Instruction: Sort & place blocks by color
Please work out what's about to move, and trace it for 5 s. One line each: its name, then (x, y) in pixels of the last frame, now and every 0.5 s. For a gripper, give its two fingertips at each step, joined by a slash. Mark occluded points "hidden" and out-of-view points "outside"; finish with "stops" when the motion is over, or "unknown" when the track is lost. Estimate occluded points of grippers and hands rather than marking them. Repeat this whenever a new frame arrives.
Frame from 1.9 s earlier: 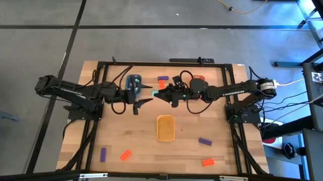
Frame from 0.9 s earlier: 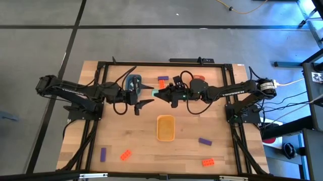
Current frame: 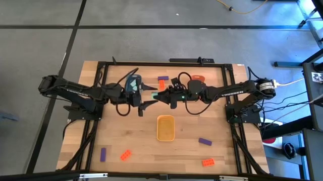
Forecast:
mint green block: (154, 96) (153, 95) (148, 91) (131, 82) (128, 79) (133, 82) (135, 85) stops
robot's left gripper: (158, 90)/(158, 100) (158, 93)/(158, 98) (153, 89)/(154, 94) (132, 78)/(133, 82) (129, 80)/(132, 82) (129, 86)/(131, 88) (132, 88)/(133, 91) (131, 89)/(133, 92) (130, 87)/(133, 93) (144, 72)/(147, 79) (140, 70)/(142, 77)
robot's right gripper: (154, 97)/(154, 95) (154, 98)/(154, 96) (158, 93)/(158, 89) (176, 88)/(178, 82) (182, 86)/(185, 79) (182, 87)/(185, 80) (182, 86)/(185, 79) (182, 85)/(186, 78) (182, 85)/(186, 78) (182, 85)/(186, 78) (182, 88)/(185, 80)

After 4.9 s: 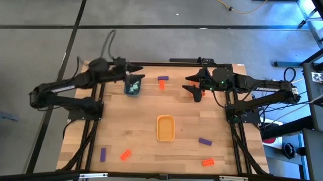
purple block: (205, 142) (205, 142) (205, 142) (205, 142) (205, 142) hidden hidden (189, 129) (179, 105) (173, 87) (172, 85)
robot's left gripper: (143, 68)/(145, 75) (137, 71)/(138, 80) (137, 71)/(138, 80) (137, 71)/(138, 79) (137, 71)/(138, 79) (137, 70)/(138, 79) (136, 69)/(138, 77) (136, 68)/(138, 77) (136, 68)/(137, 76) (137, 72)/(137, 79) (137, 72)/(137, 80)
robot's right gripper: (182, 86)/(186, 79) (182, 87)/(184, 79) (182, 90)/(183, 83) (203, 132)/(207, 125) (207, 145)/(212, 138) (206, 144)/(211, 137) (208, 141)/(210, 138) (203, 138)/(203, 137) (175, 105)/(175, 104) (170, 89)/(170, 87) (170, 89)/(170, 87)

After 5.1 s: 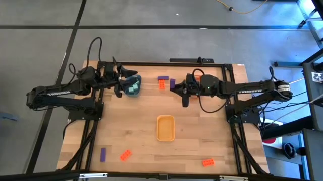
purple block: (172, 84) (183, 80) (194, 82) (194, 85) stops
robot's left gripper: (137, 72)/(137, 80) (137, 71)/(137, 79) (137, 71)/(137, 78) (137, 71)/(137, 78) (137, 70)/(138, 78) (137, 70)/(138, 78) (141, 75)/(143, 82) (137, 65)/(140, 70) (139, 67)/(141, 73) (139, 69)/(141, 74) (137, 67)/(140, 70)
robot's right gripper: (170, 89)/(170, 87) (180, 85)/(182, 83) (197, 89)/(199, 88) (195, 89)/(197, 89) (194, 89)/(198, 87) (193, 82)/(197, 80) (178, 72)/(181, 69) (177, 78)/(180, 75) (174, 75)/(177, 72) (167, 74)/(170, 71) (166, 77)/(166, 77)

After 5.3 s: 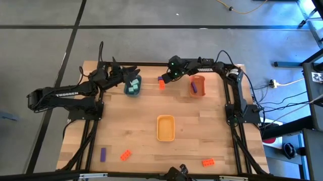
purple block: (163, 78) (166, 79) (173, 93) (181, 108) (189, 119) (194, 124) (194, 124) hidden hidden (196, 124) (190, 116)
robot's left gripper: (137, 67)/(140, 70) (137, 67)/(140, 70) (137, 67)/(140, 70) (137, 67)/(140, 70) (137, 67)/(140, 70) (138, 66)/(140, 69) (138, 66)/(140, 69) (138, 66)/(140, 69) (138, 66)/(140, 69) (140, 70)/(141, 74) (143, 78)/(142, 88)
robot's right gripper: (166, 79)/(166, 79) (170, 81)/(170, 81) (180, 86)/(180, 86) (183, 106)/(183, 106) (195, 124)/(195, 124) (194, 123)/(194, 122) (194, 127)/(192, 117) (195, 131)/(193, 122) (195, 129)/(194, 124) (207, 124)/(207, 121) (179, 110)/(179, 108)

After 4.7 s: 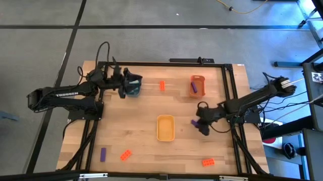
purple block: (196, 124) (186, 110) (177, 95) (183, 84) (198, 75) (198, 86) stops
robot's left gripper: (142, 77)/(141, 84) (143, 78)/(142, 88) (143, 80)/(142, 88) (143, 79)/(143, 87) (143, 79)/(142, 87) (142, 77)/(143, 84) (142, 77)/(143, 84) (143, 78)/(143, 85) (143, 78)/(143, 85) (143, 78)/(143, 85) (138, 97)/(138, 104)
robot's right gripper: (195, 127)/(196, 124) (173, 97)/(174, 95) (172, 92)/(172, 88) (172, 91)/(173, 87) (196, 77)/(199, 76) (197, 84)/(200, 83) (195, 84)/(201, 82) (185, 86)/(187, 81) (184, 97)/(183, 89) stops

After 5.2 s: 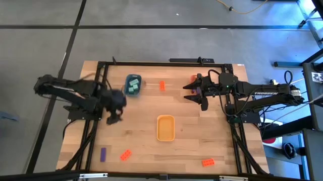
robot's left gripper: (122, 113)/(122, 120) (109, 142)/(101, 149) (108, 148)/(100, 154) (107, 148)/(99, 154) (112, 147)/(104, 153) (113, 146)/(105, 151) (109, 141)/(105, 149) (110, 151)/(115, 158) (107, 150)/(114, 155) (108, 150)/(113, 154) (116, 139)/(118, 141)

